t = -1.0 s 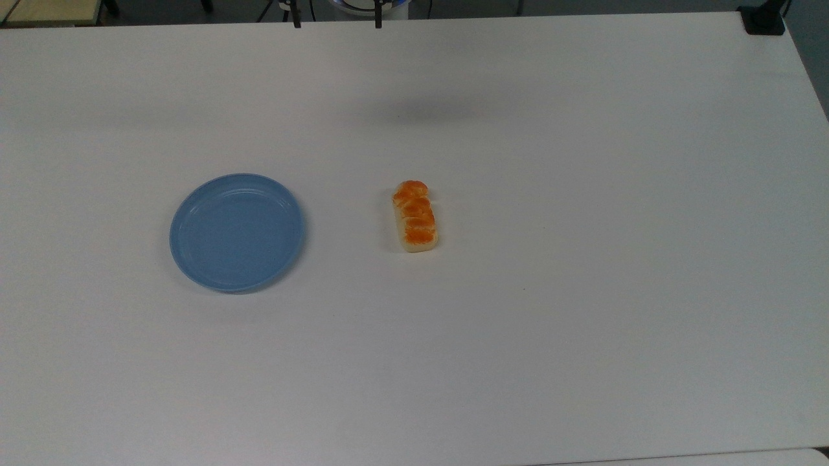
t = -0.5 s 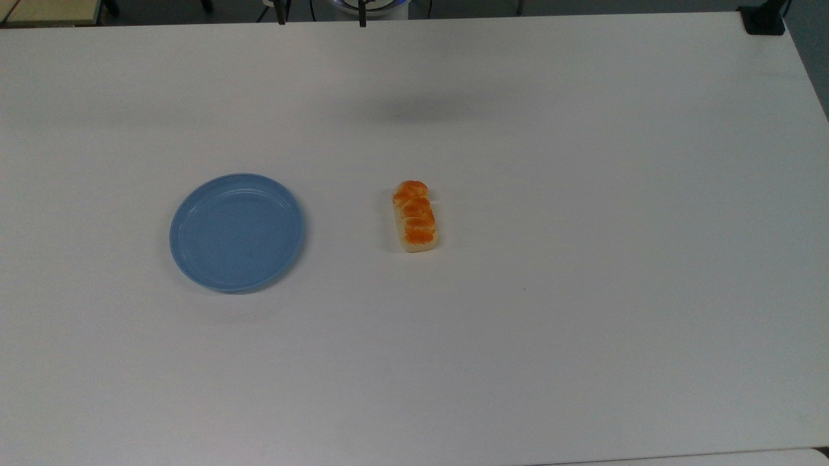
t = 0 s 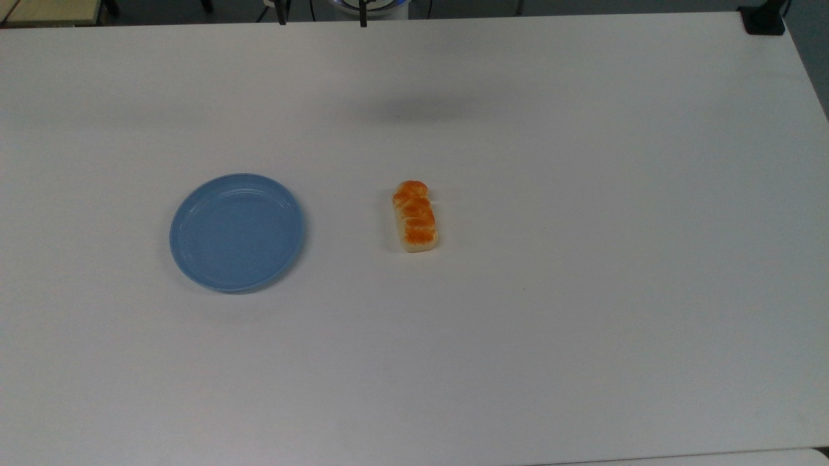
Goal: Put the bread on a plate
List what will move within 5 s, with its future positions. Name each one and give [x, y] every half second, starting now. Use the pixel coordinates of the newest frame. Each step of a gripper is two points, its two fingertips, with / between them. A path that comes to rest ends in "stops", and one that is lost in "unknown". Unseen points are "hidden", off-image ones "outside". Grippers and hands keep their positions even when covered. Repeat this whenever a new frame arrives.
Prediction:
golden bread loaf: [414, 216] [414, 216] [414, 216] [414, 216] [415, 216] [390, 217] [310, 217] [236, 218] [235, 232] [238, 238] [238, 238]
gripper: [286, 21]/[359, 23] [295, 54]/[367, 56] [338, 144]/[403, 141] [395, 200]/[452, 194] [391, 219]/[441, 214] [397, 222]/[424, 219] [285, 219]/[314, 219] [218, 212]/[249, 213] [211, 231]/[255, 232] [207, 213]/[270, 215] [308, 109]/[377, 115]

